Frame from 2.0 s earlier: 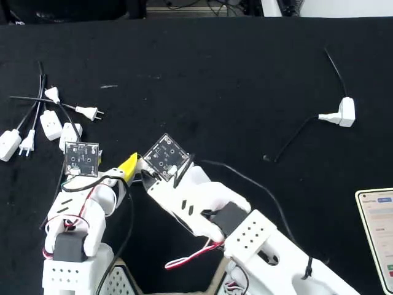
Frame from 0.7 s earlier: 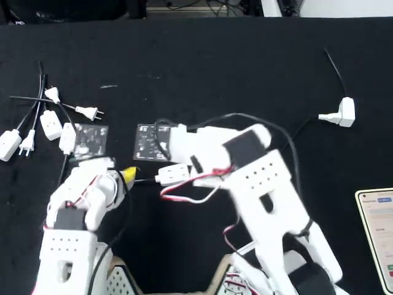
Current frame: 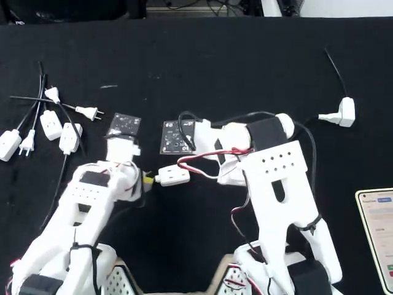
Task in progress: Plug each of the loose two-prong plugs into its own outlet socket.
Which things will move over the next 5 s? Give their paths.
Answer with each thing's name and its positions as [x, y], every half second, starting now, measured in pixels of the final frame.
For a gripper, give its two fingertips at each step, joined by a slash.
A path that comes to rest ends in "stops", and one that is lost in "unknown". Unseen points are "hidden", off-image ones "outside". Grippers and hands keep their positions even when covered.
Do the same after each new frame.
white outlet socket with black cord: [173, 175] [173, 175] [173, 175] [173, 175] [173, 175] [177, 179] [184, 188] stops
left gripper: [153, 181]/[128, 173] [167, 188]/[144, 178] [145, 177]/[127, 170] [143, 165]/[122, 162] [155, 166]/[134, 163] [162, 175]/[146, 171] [171, 188]/[156, 182] [129, 175]/[112, 172] [116, 184]/[102, 183] [115, 197]/[102, 195] [115, 197]/[102, 195]
right gripper: [219, 175]/[219, 166] [219, 187]/[219, 179] [223, 192]/[223, 183] [225, 191]/[225, 183] [226, 191]/[226, 183] [227, 191]/[227, 183] [220, 192]/[220, 184] [213, 193]/[210, 185] [203, 187]/[199, 179] [193, 179]/[188, 173] [194, 176]/[189, 170]

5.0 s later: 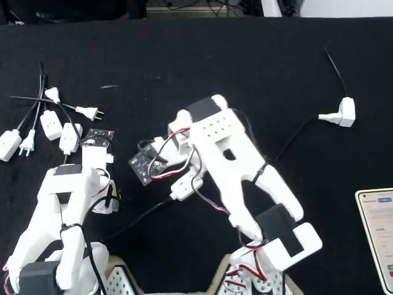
right gripper: [194, 176]/[189, 170] [195, 176]/[190, 170] [194, 178]/[189, 171] [191, 184]/[186, 177] [190, 188]/[185, 181] [190, 191]/[185, 184] [192, 192]/[187, 185] [207, 188]/[203, 176] [215, 200]/[214, 185] [218, 205]/[219, 189] [216, 206]/[219, 195]

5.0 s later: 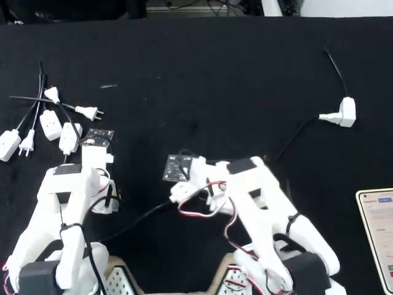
white two-prong plug with black cord: hidden hidden hidden hidden hidden hidden [146, 150] [139, 155] [134, 159] [138, 160] [136, 163]
left gripper: [115, 197]/[102, 195] [115, 197]/[102, 195] [115, 197]/[102, 195] [115, 197]/[102, 195] [109, 185]/[95, 184] [104, 160]/[85, 160] [114, 138]/[86, 139] [124, 144]/[95, 141] [126, 146]/[94, 142] [123, 144]/[91, 142] [122, 150]/[91, 146]
right gripper: [216, 206]/[219, 195] [217, 206]/[219, 196] [214, 202]/[217, 192] [212, 199]/[216, 190] [195, 193]/[200, 184] [164, 176]/[170, 168] [147, 159]/[153, 151] [142, 164]/[148, 156] [138, 168]/[144, 160] [138, 170]/[144, 161] [139, 172]/[146, 163]

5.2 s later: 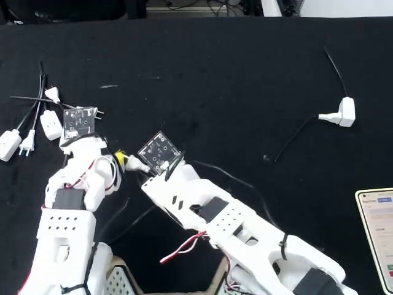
white two-prong plug with black cord: [136, 164] [130, 159] [146, 162] [146, 159] [145, 158] [143, 158] [144, 158] hidden hidden hidden [144, 154]
left gripper: [122, 152]/[91, 148] [130, 165]/[99, 157] [96, 155]/[66, 159] [96, 155]/[66, 159] [96, 155]/[66, 159] [96, 155]/[66, 159] [96, 155]/[66, 159] [96, 155]/[66, 159] [96, 155]/[66, 159] [95, 153]/[65, 157] [96, 148]/[64, 151]
right gripper: [139, 173]/[146, 164] [138, 169]/[145, 161] [149, 168]/[157, 158] [146, 166]/[155, 154] [144, 166]/[153, 154] [142, 165]/[151, 154] [142, 163]/[149, 153] [141, 162]/[148, 153] [142, 163]/[148, 154] [142, 161]/[148, 153] [137, 160]/[144, 152]

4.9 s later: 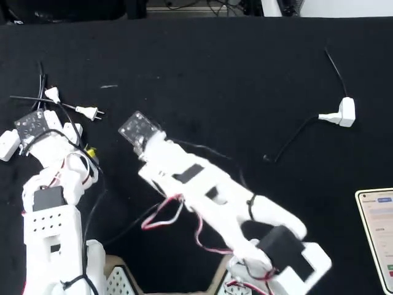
white two-prong plug with black cord: [144, 154] hidden hidden hidden [130, 168] stops
left gripper: [93, 149]/[61, 152] [111, 146]/[76, 144] [111, 145]/[76, 145] [115, 148]/[83, 144] [115, 148]/[83, 144] [115, 148]/[83, 144] [115, 149]/[83, 144] [116, 149]/[84, 144] [115, 149]/[83, 144] [113, 150]/[82, 145] [112, 151]/[80, 145]
right gripper: [141, 159]/[147, 150] [125, 167]/[131, 159] [119, 171]/[125, 162] [120, 172]/[127, 163] [123, 173]/[130, 164] [125, 173]/[131, 164] stops

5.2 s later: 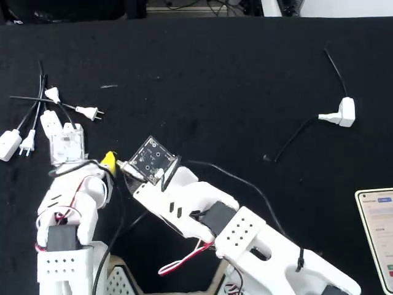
white outlet socket with black cord: hidden [182, 184] [182, 184] [182, 184] [182, 184] [182, 184] [182, 184] [182, 184] [183, 184] [187, 182] [191, 178]
white two-prong plug with black cord: [128, 168] [158, 158] hidden hidden hidden hidden hidden hidden hidden hidden hidden
left gripper: [111, 152]/[79, 145] [105, 156]/[73, 152] [111, 180]/[80, 173] [112, 183]/[83, 175] [112, 183]/[83, 176] [112, 183]/[83, 176] [128, 189]/[100, 179] [147, 197]/[122, 184] [163, 200]/[141, 186] [174, 194]/[154, 181] [179, 186]/[161, 176]
right gripper: [126, 175]/[133, 166] [155, 163]/[161, 155] [187, 162]/[193, 154] [191, 168]/[194, 160] [191, 171]/[195, 163] [190, 170]/[194, 162] [198, 168]/[203, 161] [209, 167]/[214, 159] [224, 167]/[231, 160] [238, 170]/[245, 163] [238, 172]/[246, 165]

